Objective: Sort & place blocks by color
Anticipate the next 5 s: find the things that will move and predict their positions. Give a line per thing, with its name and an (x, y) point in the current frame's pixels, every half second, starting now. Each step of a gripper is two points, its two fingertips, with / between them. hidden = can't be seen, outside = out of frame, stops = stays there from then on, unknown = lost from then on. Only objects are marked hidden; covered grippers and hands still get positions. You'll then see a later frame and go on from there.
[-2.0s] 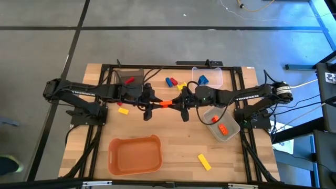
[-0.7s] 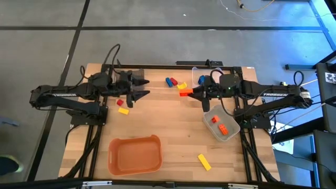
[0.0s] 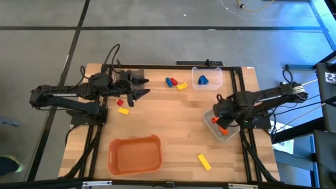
robot's left gripper: (149, 81)/(150, 90) (149, 81)/(150, 90) (149, 80)/(150, 89) (149, 80)/(150, 89) (149, 80)/(150, 89) (149, 80)/(150, 89) (149, 80)/(150, 89) (148, 78)/(150, 86) (147, 74)/(149, 82) stops
robot's right gripper: (228, 119)/(230, 117) (223, 121)/(226, 119) (222, 120)/(225, 118) (221, 120)/(225, 118) (218, 119)/(222, 116) (200, 114)/(204, 108) (185, 97)/(185, 90) (183, 97)/(184, 91) (168, 86)/(175, 82) (164, 85)/(171, 81) (166, 84)/(173, 81)

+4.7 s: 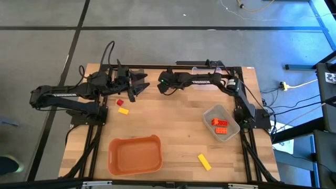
blue block: hidden hidden hidden (182, 85) (204, 79) (209, 75) (208, 75) hidden (214, 84) (214, 84) hidden
robot's left gripper: (148, 75)/(150, 83) (148, 75)/(150, 83) (148, 75)/(150, 83) (148, 75)/(150, 83) (147, 73)/(149, 81) (146, 71)/(149, 79) (145, 71)/(149, 78) (145, 71)/(149, 78) (145, 71)/(149, 78) (148, 85)/(147, 94) (142, 89)/(145, 96)
robot's right gripper: (165, 84)/(173, 81) (166, 85)/(172, 82) (168, 87)/(170, 85) (177, 88)/(179, 85) (204, 83)/(206, 81) (213, 81)/(216, 79) (211, 82)/(213, 81) (209, 83)/(212, 81) (207, 77)/(210, 76) (196, 83)/(196, 80) (193, 85)/(193, 83)

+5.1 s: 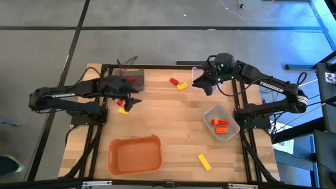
short yellow block: (123, 111) (123, 111) (123, 111) (123, 111) hidden hidden (170, 85) (174, 86) (175, 90) (175, 95) (176, 96)
robot's left gripper: (139, 93)/(141, 101) (127, 103)/(126, 112) (126, 106)/(123, 114) (126, 107)/(123, 115) (129, 109)/(129, 113) (156, 93)/(157, 96) (173, 80)/(174, 83) (174, 82)/(176, 85) (176, 89)/(177, 92) (176, 94)/(177, 98) (176, 95)/(177, 99)
robot's right gripper: (192, 85)/(193, 82) (192, 86)/(193, 83) (192, 84)/(193, 81) (192, 84)/(193, 81) (192, 84)/(194, 82) (192, 88)/(192, 85) (186, 92)/(186, 88) (183, 96)/(184, 87) (173, 102)/(172, 93) (168, 107)/(168, 102) (168, 106)/(168, 103)

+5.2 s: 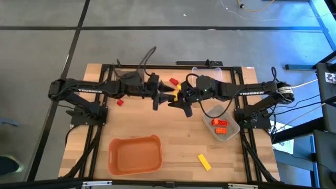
short yellow block: (176, 96) (172, 109) (158, 137) (153, 146) (151, 153) (152, 156) (152, 156) (152, 156) (152, 156) (154, 155) (155, 154)
orange tray: (135, 155) (135, 155) (135, 155) (138, 157) (138, 161) (134, 164) (134, 164) (134, 164) (134, 164) (135, 160) (136, 155)
robot's left gripper: (175, 90)/(175, 96) (158, 70)/(159, 79) (155, 67)/(157, 75) (155, 67)/(157, 75) (155, 68)/(156, 76) (155, 71)/(155, 79) (147, 79)/(146, 88) (139, 138)/(137, 144) outside outside (119, 173)/(119, 173)
robot's right gripper: (168, 106)/(168, 102) (167, 115)/(167, 112) (156, 145)/(155, 141) (154, 153)/(154, 149) (150, 154)/(150, 147) (146, 149)/(145, 141) (172, 132)/(173, 127) (184, 130)/(184, 129) (184, 127)/(184, 127) stops

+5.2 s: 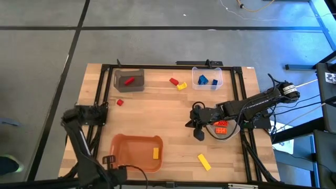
robot's left gripper: (116, 178)/(116, 178) (133, 124)/(133, 124) (143, 106)/(143, 106) (146, 103)/(146, 103) (144, 94)/(144, 94) (144, 96)/(144, 96) (143, 100)/(143, 100) stops
robot's right gripper: (185, 126)/(185, 126) (185, 129)/(185, 129) (182, 133)/(182, 132) (178, 127)/(178, 127) (179, 131)/(178, 125) (182, 130)/(182, 120) (179, 135)/(181, 127) (197, 158)/(202, 150) (197, 163)/(204, 156) (198, 166)/(204, 159) (202, 163)/(209, 158)

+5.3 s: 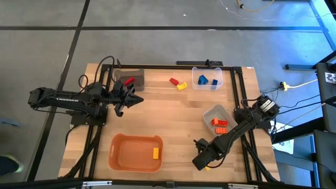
long yellow block: (204, 162) (206, 162) (207, 162) (198, 149) (183, 129) (168, 108) (164, 103) (163, 103) (158, 101) (149, 96) (139, 92)
robot's left gripper: (143, 100)/(143, 100) (144, 95)/(144, 95) (144, 94)/(144, 94) (145, 90)/(145, 91) (146, 90)/(145, 95) (153, 100)/(152, 105) (163, 101)/(162, 106) (167, 105)/(166, 110) (164, 105)/(163, 108) (141, 90)/(141, 94) (138, 91)/(138, 95)
robot's right gripper: (202, 162)/(208, 157) (201, 163)/(208, 158) (204, 162)/(206, 159) (200, 157)/(201, 154) (175, 128)/(176, 124) (164, 106)/(165, 102) (163, 103)/(163, 99) (161, 103)/(162, 100) (162, 105)/(163, 100) (180, 111)/(184, 100) (183, 102)/(182, 95)

